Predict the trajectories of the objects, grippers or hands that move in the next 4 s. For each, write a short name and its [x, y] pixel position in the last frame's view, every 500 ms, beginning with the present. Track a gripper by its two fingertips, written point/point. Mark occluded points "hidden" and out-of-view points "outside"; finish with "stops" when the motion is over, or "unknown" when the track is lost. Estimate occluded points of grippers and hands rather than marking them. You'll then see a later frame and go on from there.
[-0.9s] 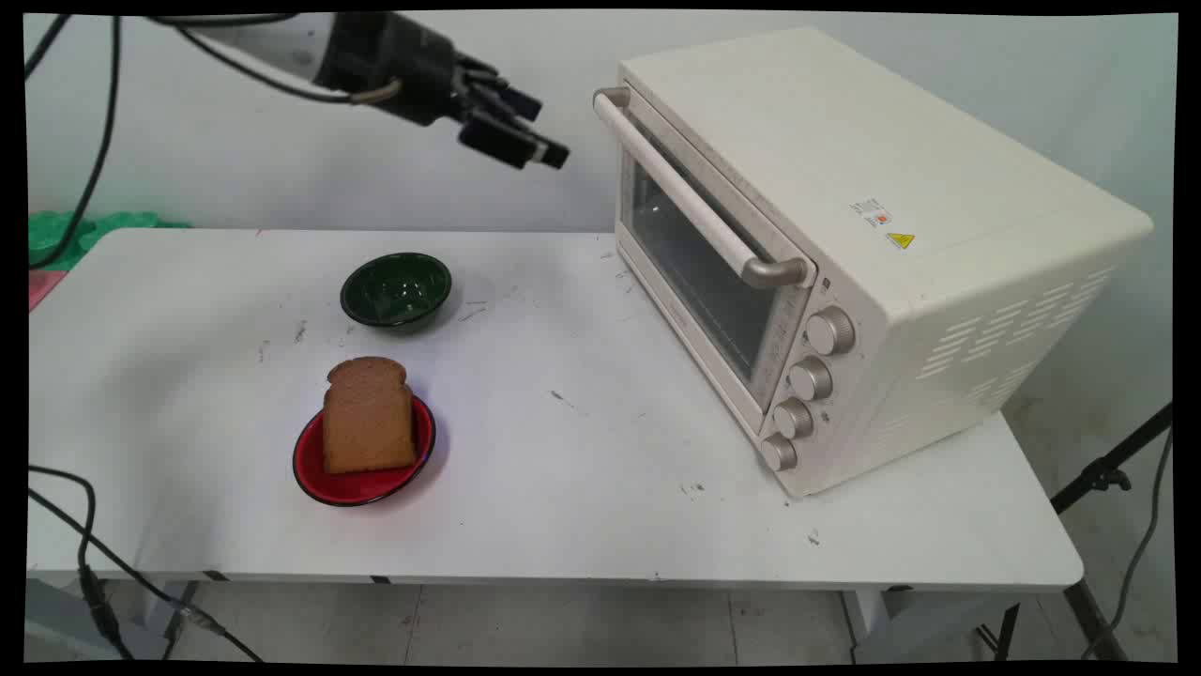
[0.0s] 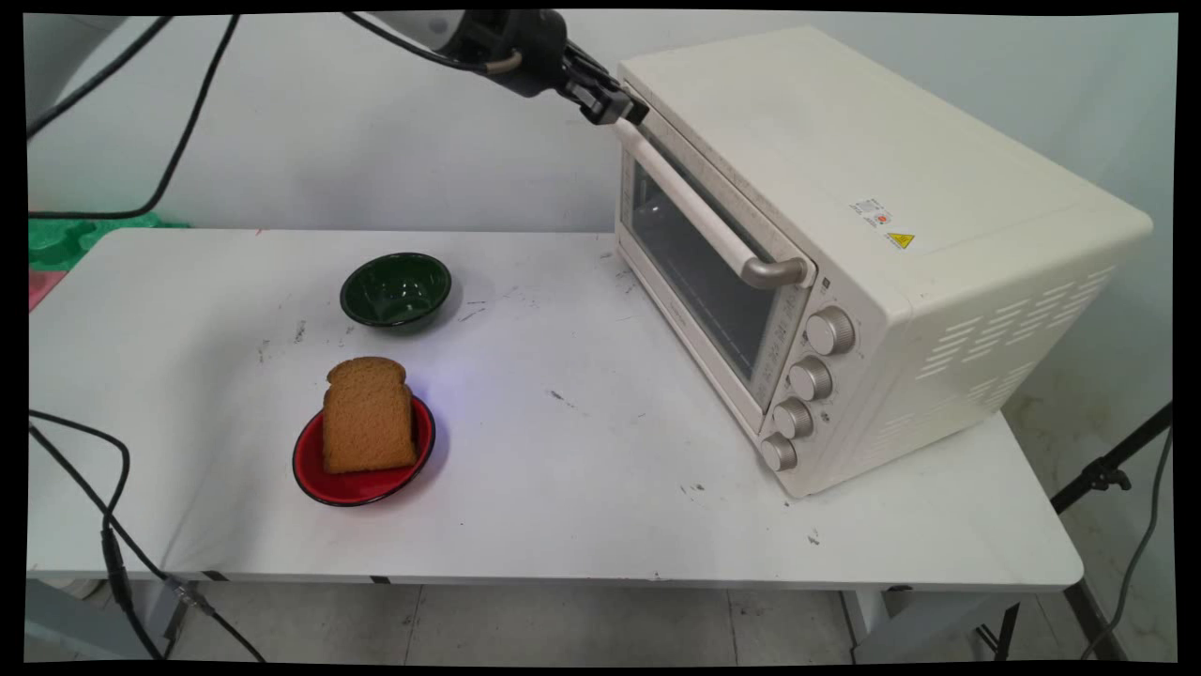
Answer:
glass oven door with handle: [704, 261] [704, 261] [704, 261] [701, 263] [691, 267] [673, 279] [651, 293] [630, 307] [614, 321]
black robot gripper: [644, 115]/[629, 98] [657, 125]/[644, 111] [670, 136]/[659, 124] [670, 151]/[659, 138] [657, 167]/[647, 155] [630, 191]/[621, 179] [598, 218]/[590, 206] [567, 245]/[559, 232] [542, 265]/[534, 250]

